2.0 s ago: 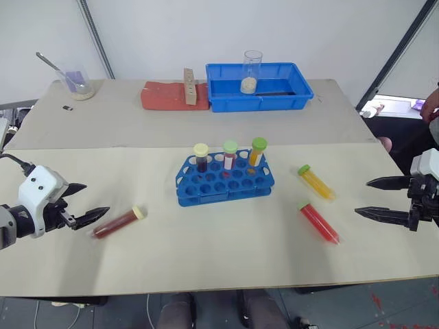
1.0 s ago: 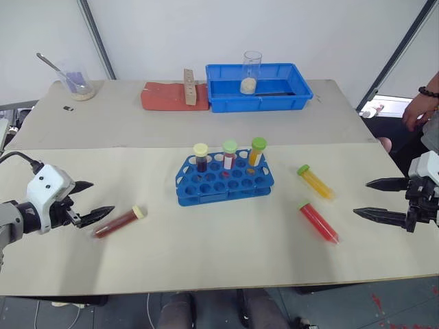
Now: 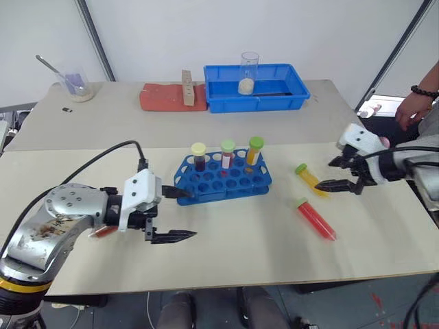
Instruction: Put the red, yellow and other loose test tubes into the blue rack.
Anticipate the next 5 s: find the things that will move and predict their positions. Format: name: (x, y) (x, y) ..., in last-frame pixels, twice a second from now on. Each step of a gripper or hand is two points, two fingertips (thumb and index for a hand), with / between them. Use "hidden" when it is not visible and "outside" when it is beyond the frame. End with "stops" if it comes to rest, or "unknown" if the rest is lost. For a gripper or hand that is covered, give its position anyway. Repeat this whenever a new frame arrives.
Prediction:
yellow test tube with green cap: (317, 182) (317, 182) (312, 173) (275, 157) (269, 155) (261, 160) (260, 160) (262, 164) (263, 168) (264, 173) (264, 173)
left gripper: (194, 196)/(198, 233) (209, 191)/(213, 229) (206, 191)/(211, 225) (204, 175)/(211, 208) (211, 175)/(219, 207) (211, 174)/(219, 205) (212, 173)/(222, 204) (214, 182)/(222, 215) (214, 195)/(219, 230) (215, 208)/(217, 245) (219, 213)/(222, 252)
right gripper: (328, 164)/(314, 186) (315, 172)/(301, 185) (309, 165)/(300, 174) (276, 147)/(265, 157) (273, 145)/(260, 150) (265, 151)/(252, 158) (264, 151)/(251, 156) (281, 167)/(266, 174) (302, 186)/(284, 197) (323, 206)/(302, 221) (316, 207)/(305, 217)
human hand with bead bracelet: (411, 123)/(404, 131) (417, 127)/(411, 136) (411, 125)/(403, 132) (417, 130)/(410, 139) (418, 129)/(411, 137) (417, 125)/(411, 134) (414, 126)/(407, 135) (414, 129)/(407, 138) (416, 132)/(409, 141) (418, 135)/(411, 144) (419, 138)/(413, 146)

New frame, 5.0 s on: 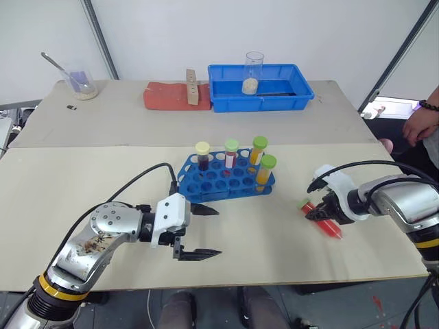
red test tube with green cap: (321, 219) (268, 216) (232, 167) (232, 168) (234, 171) (233, 176) (236, 176) stops
dark red test tube with cream cap: hidden hidden (118, 223) (118, 223) (118, 223) (118, 223) (120, 220) (124, 217) (123, 213) (172, 167) (211, 163)
left gripper: (219, 213)/(222, 252) (202, 193)/(209, 227) (189, 180)/(198, 212) (191, 176)/(201, 208) (192, 173)/(204, 204) (158, 178)/(166, 210) (117, 190)/(121, 219) (127, 203)/(132, 230) (130, 202)/(133, 217) (177, 158)/(183, 171) (215, 153)/(222, 163)
right gripper: (316, 207)/(305, 217) (265, 204)/(254, 215) (235, 154)/(222, 160) (236, 158)/(223, 162) (239, 163)/(224, 166) (245, 184)/(227, 201) (222, 206)/(219, 239) (219, 215)/(217, 249) (221, 218)/(218, 253) (247, 207)/(242, 240) (260, 201)/(252, 232)
human hand with bead bracelet: (419, 138)/(413, 146) (416, 134)/(410, 143) (418, 132)/(412, 141) (416, 132)/(410, 141) (415, 133)/(408, 142) (416, 134)/(409, 143) (425, 138)/(419, 146) (427, 140)/(420, 148) (427, 143)/(421, 151) (430, 146)/(424, 154) (427, 143)/(420, 151)

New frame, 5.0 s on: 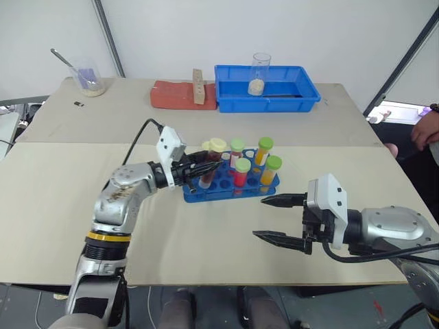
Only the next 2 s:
dark red test tube with cream cap: (211, 163) (218, 167) (216, 168) (209, 179) (211, 179)
left gripper: (215, 153)/(222, 163) (219, 157)/(229, 165) (217, 158)/(227, 165) (204, 163)/(222, 183) (162, 170)/(179, 198)
right gripper: (260, 201)/(252, 232) (268, 205)/(258, 235) (274, 188)/(259, 217) (278, 180)/(263, 205) (303, 173)/(294, 202)

